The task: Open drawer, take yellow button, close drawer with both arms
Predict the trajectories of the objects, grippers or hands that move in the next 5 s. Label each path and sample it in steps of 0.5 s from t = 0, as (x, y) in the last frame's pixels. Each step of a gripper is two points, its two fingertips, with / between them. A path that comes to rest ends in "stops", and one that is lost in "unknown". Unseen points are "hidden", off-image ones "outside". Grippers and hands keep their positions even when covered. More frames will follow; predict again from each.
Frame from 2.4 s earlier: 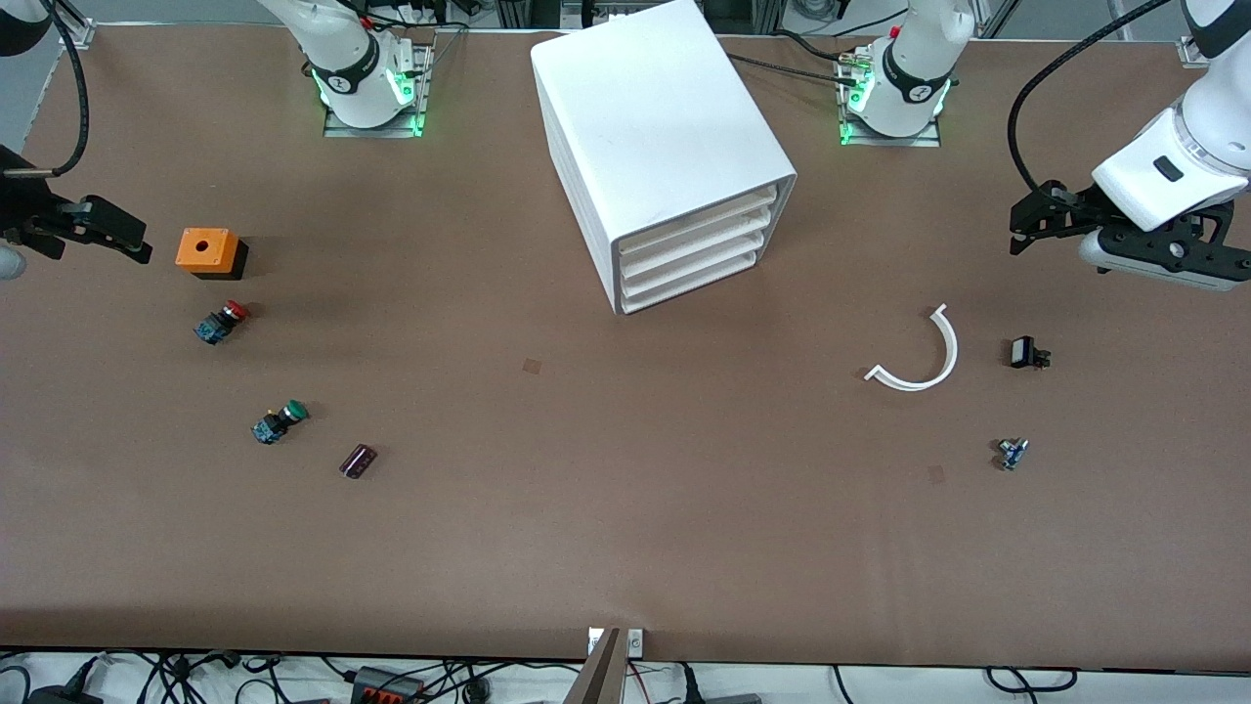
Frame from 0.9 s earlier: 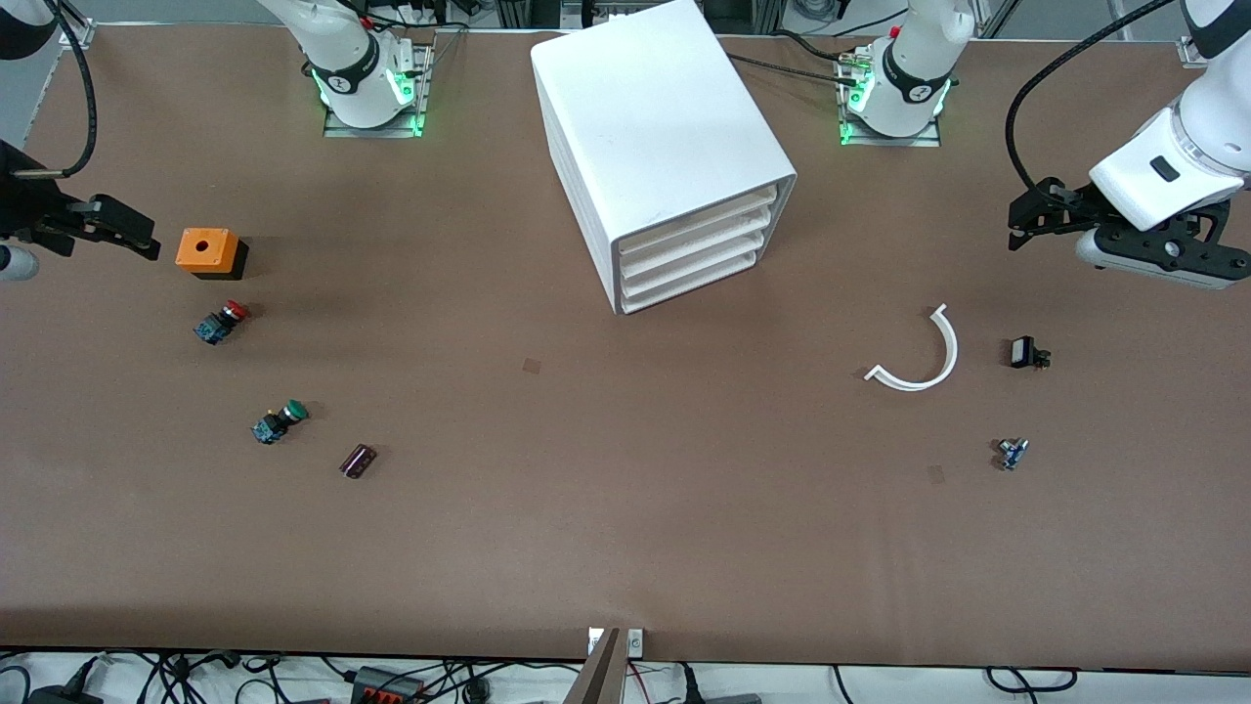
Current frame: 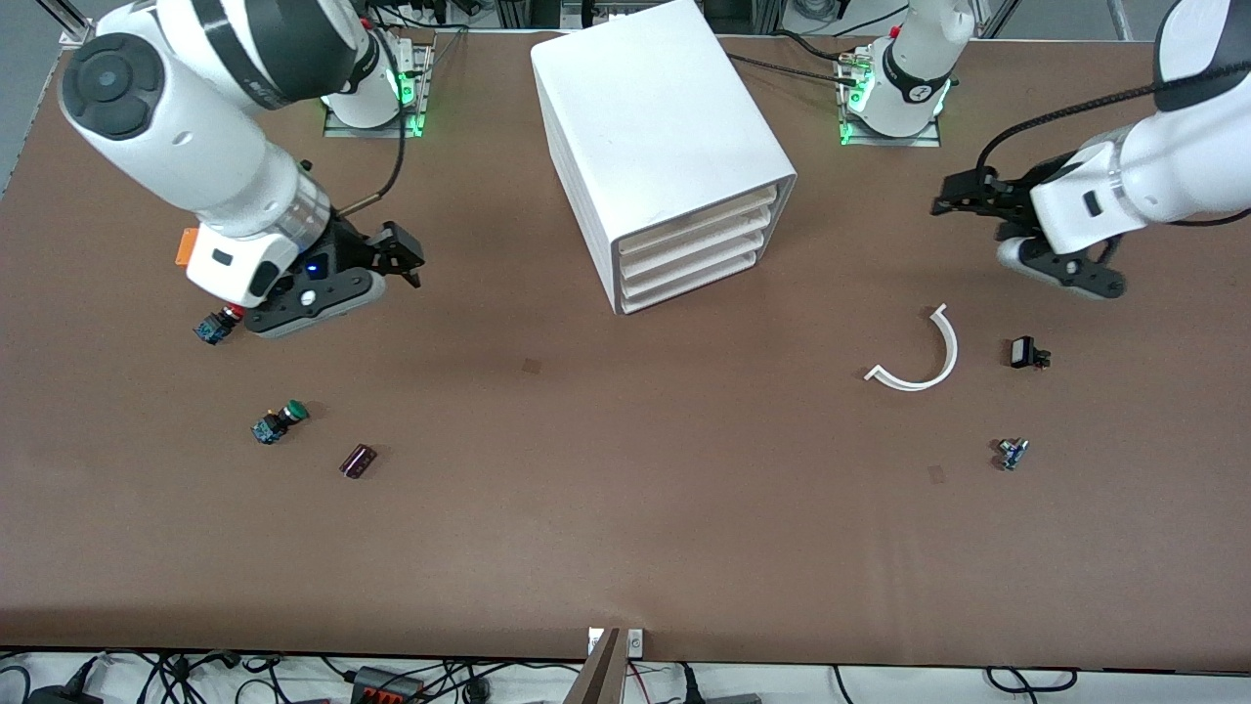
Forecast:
white drawer: (672, 156) (672, 156) (672, 156) (672, 156) (675, 161) (678, 169) (682, 178) (694, 202) (706, 227) stops
yellow push button: hidden hidden hidden hidden hidden hidden (688, 213) (701, 237) (713, 260) stops
robot's left gripper: (936, 209)/(995, 233) (841, 204)/(868, 239) (795, 223)/(789, 257) (752, 219)/(748, 247) (729, 209)/(725, 229) (725, 214)/(723, 219) (735, 231)/(735, 236) (768, 292)/(768, 297) (786, 292)/(785, 311) (830, 285)/(852, 306) (869, 313)/(916, 319)
robot's right gripper: (341, 308)/(410, 284) (372, 305)/(439, 278) (374, 311)/(440, 284) (374, 303)/(443, 273) (396, 310)/(461, 283) (391, 315)/(456, 291) (388, 320)/(453, 296) (420, 321)/(484, 296) (515, 309)/(580, 288) (614, 284)/(676, 260) (680, 286)/(739, 259)

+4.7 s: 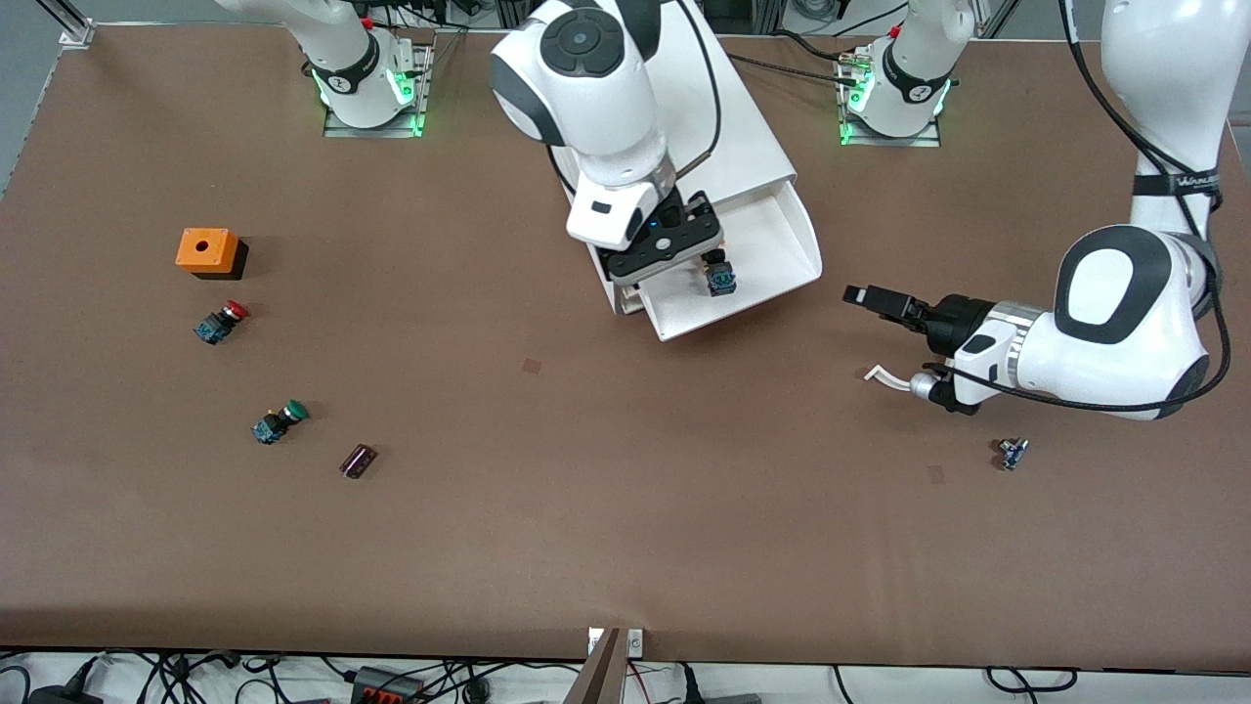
white drawer: (710, 235) (710, 235) (710, 235) (710, 235) (710, 235) (710, 235) (710, 235) (710, 235) (708, 233) (701, 220) (689, 193)
yellow push button: (717, 268) (717, 268) (717, 268) (719, 268) (720, 266) (656, 295) (518, 352) (427, 372) (422, 373) (422, 387) (422, 386)
robot's left gripper: (847, 294)/(881, 310) (871, 329)/(925, 330) (883, 353)/(942, 343) (889, 362)/(949, 353) (888, 363)/(948, 353) (886, 363)/(946, 352) (861, 364)/(918, 347) (806, 368)/(862, 352) (764, 337)/(819, 323) (723, 308)/(776, 293) (691, 273)/(743, 258)
robot's right gripper: (638, 286)/(699, 260) (685, 290)/(743, 263) (688, 295)/(740, 272) (704, 289)/(738, 275) (710, 287)/(734, 276) (670, 296)/(699, 287) (479, 372)/(510, 369) (396, 373)/(423, 367) (410, 378)/(432, 370) (400, 403)/(422, 395) (402, 405)/(432, 394)

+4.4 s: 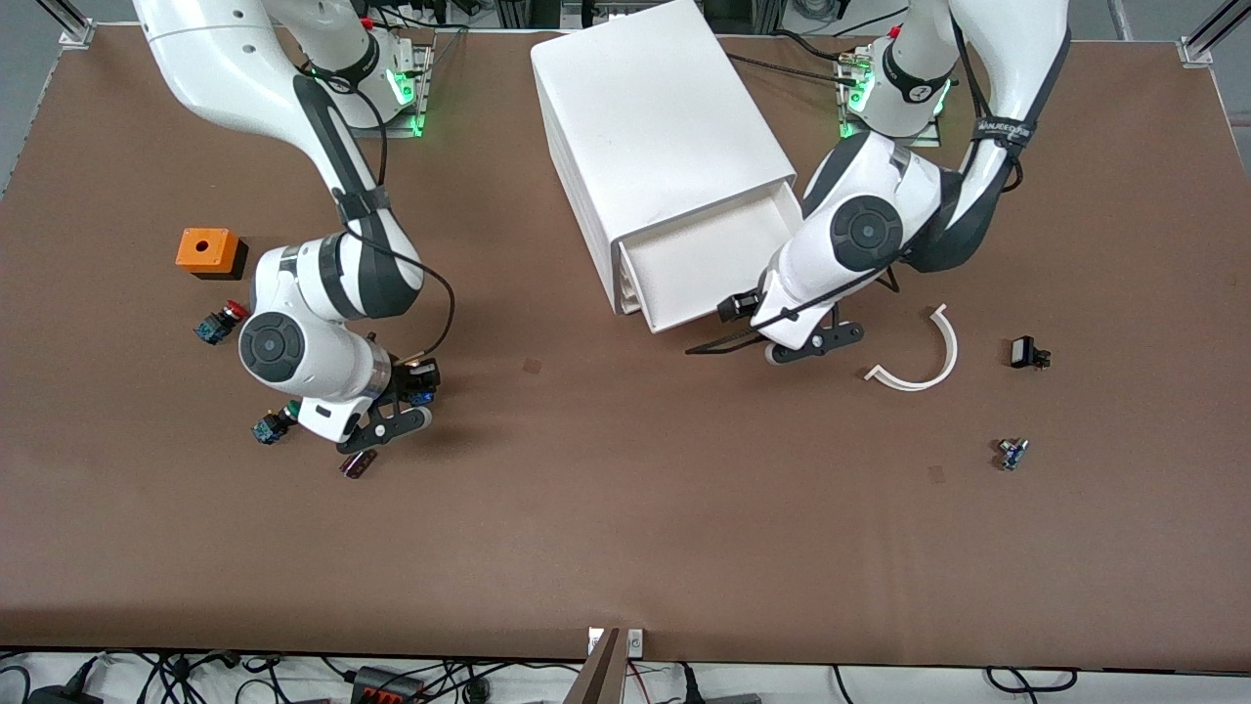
white drawer: (704, 227) (692, 200) (679, 172) (672, 156) stops
robot's left gripper: (731, 314)/(784, 299) (697, 279)/(750, 265) (678, 260)/(730, 244) (681, 255)/(733, 240) (679, 251)/(732, 235) (680, 247)/(733, 231) (715, 272)/(771, 257) (842, 309)/(911, 305) (975, 290)/(1052, 300) (1015, 281)/(1093, 297) (1011, 261)/(1088, 277)
robot's right gripper: (405, 397)/(427, 389) (407, 403)/(429, 395) (361, 401)/(416, 385) (271, 368)/(338, 359) (122, 315)/(195, 321) outside/(61, 283) outside/(67, 261) (15, 240)/(97, 252) (23, 239)/(106, 249) (39, 239)/(122, 246) (35, 236)/(118, 244)

